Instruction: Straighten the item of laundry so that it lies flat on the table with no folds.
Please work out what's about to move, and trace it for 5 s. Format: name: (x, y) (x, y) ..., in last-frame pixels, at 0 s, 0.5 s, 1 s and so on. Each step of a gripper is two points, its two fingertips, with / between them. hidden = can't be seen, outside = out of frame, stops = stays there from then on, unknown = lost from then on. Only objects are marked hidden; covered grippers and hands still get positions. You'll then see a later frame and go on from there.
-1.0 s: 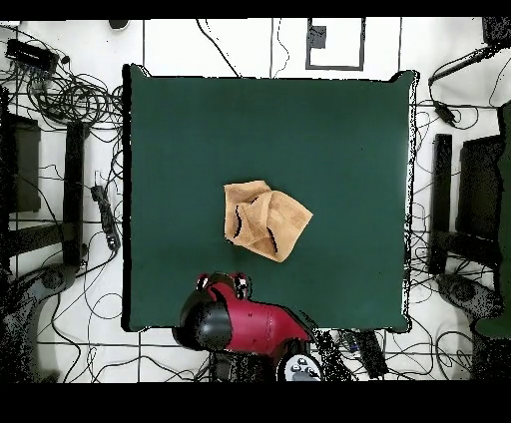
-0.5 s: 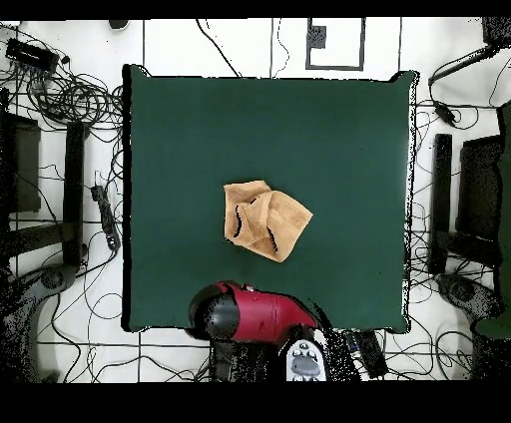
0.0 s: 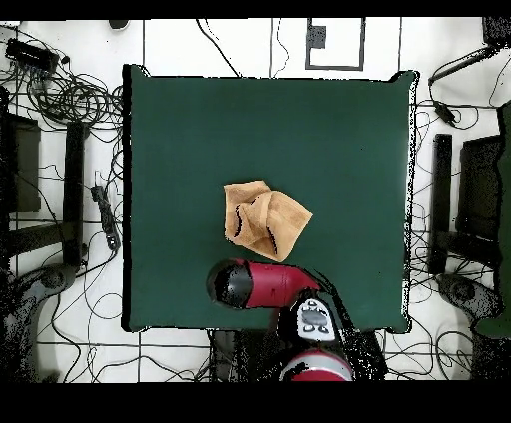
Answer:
gripper: (241, 276)/(256, 276) (245, 264)/(260, 263) (245, 260)/(259, 259) (246, 253)/(261, 252) (242, 257)/(258, 256) (244, 243)/(261, 243) (252, 207)/(269, 207) (256, 195)/(273, 194) (258, 201)/(274, 201) (258, 209)/(273, 208) (261, 211)/(268, 211)

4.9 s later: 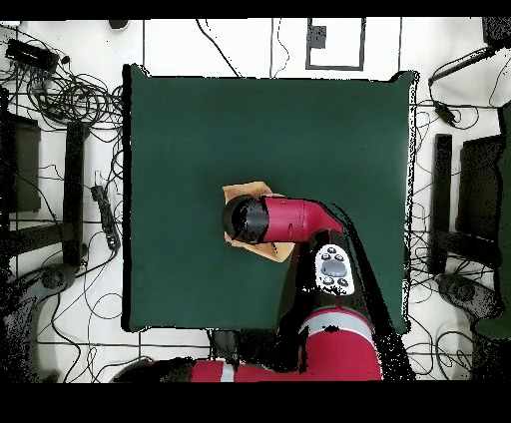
tan towel: (264, 219) (263, 220) (259, 223) (256, 226) (255, 231) (249, 244) (244, 253) (241, 262) (236, 277) (224, 289) (219, 289)
gripper: (260, 211)/(269, 211) (263, 210)/(263, 210) (257, 221)/(257, 221) (252, 236)/(252, 236) (252, 250)/(252, 250) (248, 285)/(248, 285) (243, 300)/(243, 300) (238, 307)/(238, 307) (220, 328)/(220, 328) (206, 354)/(206, 354) (224, 346)/(224, 346)

